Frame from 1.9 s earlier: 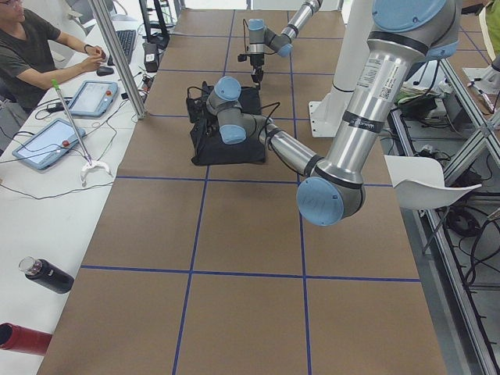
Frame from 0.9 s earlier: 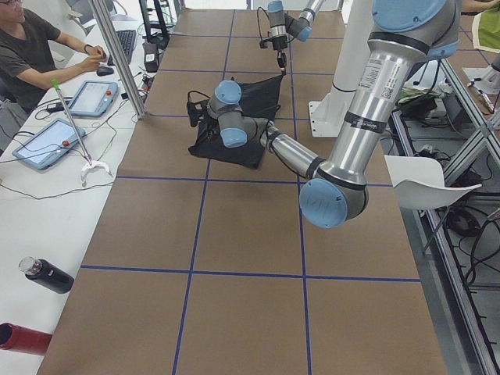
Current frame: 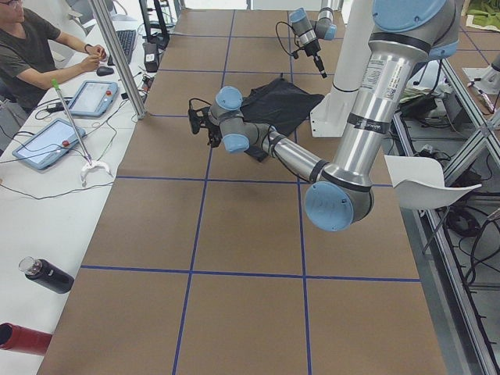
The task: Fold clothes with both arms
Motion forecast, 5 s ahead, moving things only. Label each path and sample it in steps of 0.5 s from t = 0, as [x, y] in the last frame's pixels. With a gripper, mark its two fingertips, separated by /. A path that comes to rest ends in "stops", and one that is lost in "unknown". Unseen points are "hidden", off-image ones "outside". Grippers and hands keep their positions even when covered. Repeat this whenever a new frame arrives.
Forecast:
black garment: [267, 116] [267, 116] [267, 116] [267, 116] [267, 116] [267, 116] [267, 116] [263, 117] [255, 117] [248, 117] [242, 117]
robot's left gripper: [209, 143]/[205, 123] [221, 141]/[217, 121] [247, 147]/[240, 129] [260, 157]/[253, 140] [264, 162]/[256, 146] [265, 162]/[259, 150] [264, 155]/[264, 154] [253, 154]/[253, 154] [227, 149]/[227, 148] [206, 138]/[206, 137] [187, 129]/[186, 129]
robot's right gripper: [326, 77]/[326, 77] [302, 68]/[303, 68] [274, 63]/[276, 65] [267, 62]/[270, 65] [266, 62]/[269, 65] [266, 62]/[269, 64] [265, 61]/[269, 64] [265, 61]/[268, 63] stops

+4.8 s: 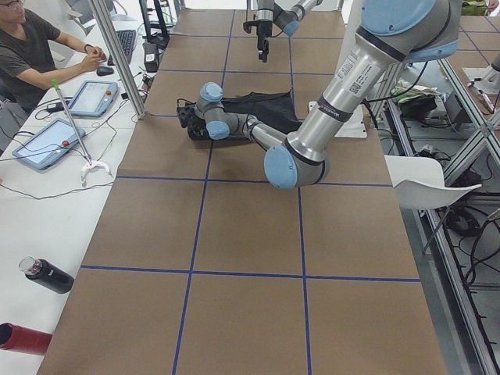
black garment: [244, 116] [240, 117] [236, 119] stops
robot's left gripper: [194, 132]/[194, 132] [181, 128]/[181, 128] [177, 129]/[177, 128] [173, 134]/[172, 120] [173, 146]/[173, 128] [174, 152]/[174, 134] stops
robot's right gripper: [262, 60]/[265, 62] [260, 60]/[264, 62] [260, 61]/[264, 63] [260, 67]/[262, 68] [266, 84]/[265, 81] [278, 99]/[274, 92] [282, 103]/[277, 93] stops

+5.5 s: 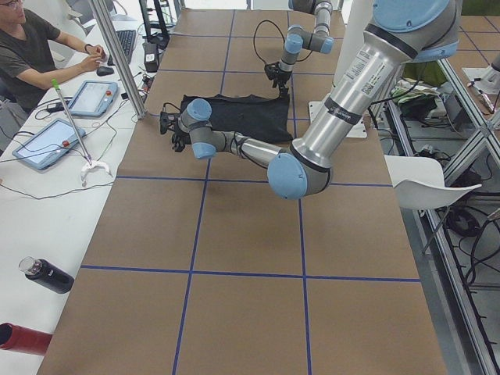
robot's right gripper: [281, 99]/[275, 88] [277, 91]/[272, 80] [272, 91]/[267, 80] [268, 98]/[263, 87] [268, 100]/[263, 88] [267, 99]/[262, 88] [265, 97]/[261, 85] [262, 92]/[258, 81] [255, 89]/[252, 78] [245, 97]/[241, 86] [244, 101]/[241, 89]

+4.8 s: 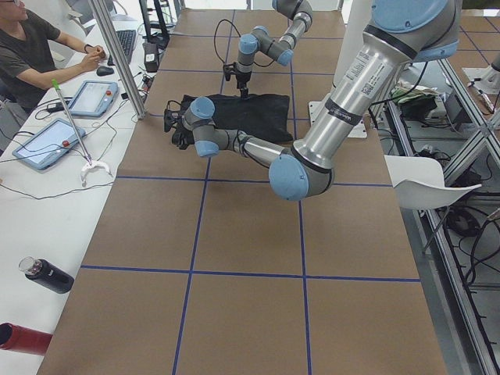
robot's left gripper: [179, 145]/[180, 126] [179, 144]/[180, 125] [180, 144]/[181, 125] [181, 143]/[181, 124] [181, 143]/[181, 124] [181, 143]/[181, 124] [181, 143]/[182, 125] [184, 137]/[185, 118] [186, 131]/[188, 112] stops
robot's right gripper: [243, 100]/[240, 89] [246, 102]/[243, 90] [249, 101]/[246, 90] [249, 99]/[245, 87] [248, 96]/[244, 85] [246, 94]/[243, 83] [239, 91]/[236, 80] [230, 92]/[227, 82] [224, 98]/[222, 87] [221, 98]/[219, 88] [218, 95]/[216, 84]

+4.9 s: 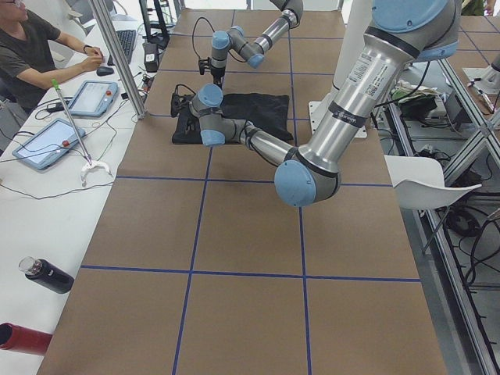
robot's left gripper: [186, 130]/[188, 110] [186, 128]/[188, 109] [205, 123]/[205, 103] [249, 121]/[244, 102] [281, 130]/[273, 113] [292, 137]/[284, 121] [294, 139]/[286, 123] [294, 141]/[286, 126] stops
robot's right gripper: [218, 95]/[217, 85] [216, 90]/[214, 80] [221, 79]/[220, 72] [241, 69]/[241, 63] [259, 71]/[261, 67] [269, 71]/[270, 67] stops

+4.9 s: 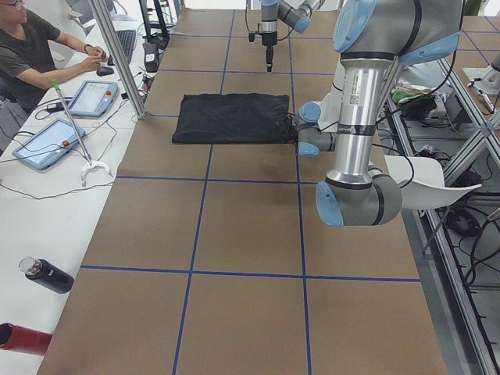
robot's left gripper: [293, 141]/[287, 129] [292, 139]/[287, 129] [290, 132]/[290, 132] stops
robot's right gripper: [270, 71]/[271, 67] [270, 71]/[271, 67] [270, 72]/[271, 67] [272, 77]/[276, 72] [280, 89]/[283, 83] [282, 96]/[285, 88] [281, 100]/[284, 92] [281, 102]/[284, 94] stops

